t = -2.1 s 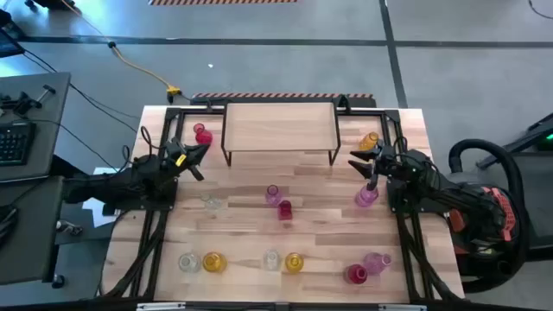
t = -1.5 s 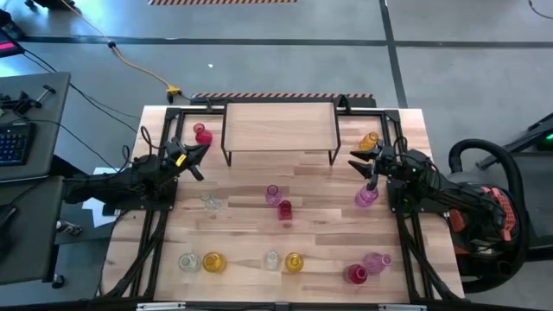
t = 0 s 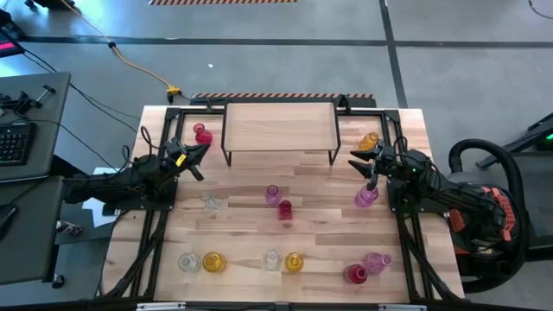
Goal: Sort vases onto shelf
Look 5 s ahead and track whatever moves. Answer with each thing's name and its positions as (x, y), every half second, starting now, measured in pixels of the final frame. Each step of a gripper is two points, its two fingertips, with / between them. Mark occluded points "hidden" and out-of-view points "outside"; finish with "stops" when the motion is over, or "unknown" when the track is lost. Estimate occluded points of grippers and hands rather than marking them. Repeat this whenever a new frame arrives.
robot's left gripper: (210, 144)/(210, 144) (210, 144)/(210, 144) (211, 146)/(211, 146) (212, 149)/(212, 149) (206, 136)/(206, 136) (222, 134)/(222, 134) (215, 163)/(215, 163) (202, 182)/(203, 183) (201, 186)/(205, 190) (202, 190)/(206, 195) (203, 193)/(207, 197)

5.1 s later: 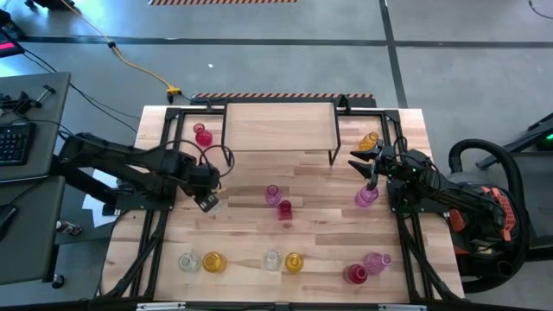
clear faceted glass vase: (211, 203) (211, 203) (213, 202) (215, 194) (219, 159) (224, 129) (230, 111) (237, 111) stops
robot's left gripper: (203, 194)/(207, 198) (206, 196)/(206, 197) (206, 195)/(207, 196) (206, 186)/(206, 187) (206, 152)/(207, 152) (212, 117)/(213, 118) (222, 101)/(223, 102) (227, 104)/(228, 105) stops

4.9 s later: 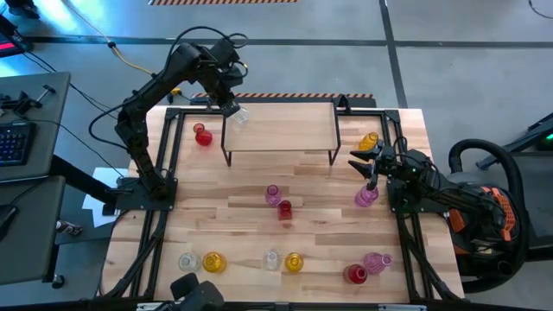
robot's left gripper: (229, 102)/(231, 105) (230, 100)/(232, 104) (229, 100)/(232, 105) (229, 95)/(232, 100) (234, 90)/(236, 95) (233, 90)/(236, 95) (220, 85)/(223, 89) (208, 99)/(212, 103) (207, 115)/(210, 119) (206, 128)/(209, 132) (207, 131)/(210, 135)

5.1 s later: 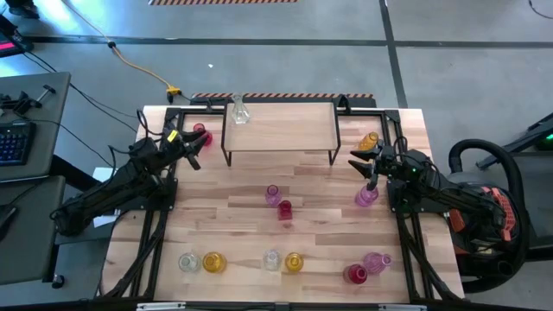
robot's right gripper: (348, 161)/(350, 153) (348, 160)/(350, 152) (351, 152)/(352, 149) (358, 145)/(358, 142) (356, 126)/(357, 122) (312, 128)/(314, 125) (283, 159)/(287, 154) (275, 181)/(280, 177) (275, 176)/(281, 172) (272, 186)/(278, 181) (271, 191)/(277, 186)

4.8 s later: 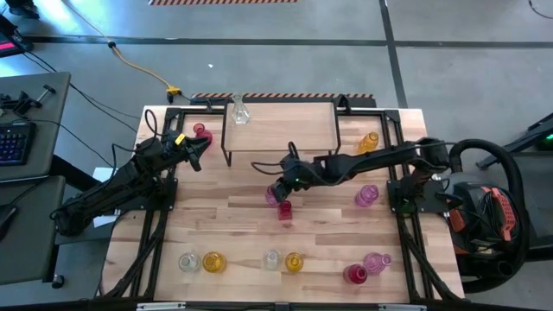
small purple glass vase: (273, 196) (273, 196) (273, 196) (273, 196) (272, 195) (266, 181) (262, 153) (267, 120) (266, 111) (269, 112) (270, 112)
robot's right gripper: (272, 186)/(278, 181) (271, 190)/(277, 185) (271, 190)/(278, 186) (272, 190)/(275, 188) (272, 189)/(272, 189) (266, 178)/(266, 178) (263, 146)/(263, 146) (270, 110)/(270, 110) (269, 104)/(270, 104) stops

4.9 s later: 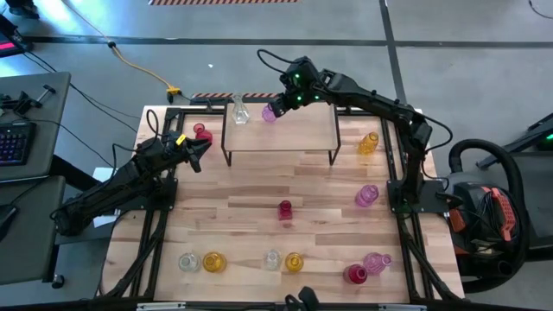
robot's right gripper: (272, 105)/(272, 105) (273, 103)/(273, 103) (272, 103)/(273, 103) (269, 105)/(270, 105) (269, 105)/(270, 105) (268, 104)/(270, 104) (268, 103)/(271, 102) (268, 101)/(271, 100) (268, 95)/(271, 94) (281, 100)/(284, 99) (324, 105)/(327, 104)

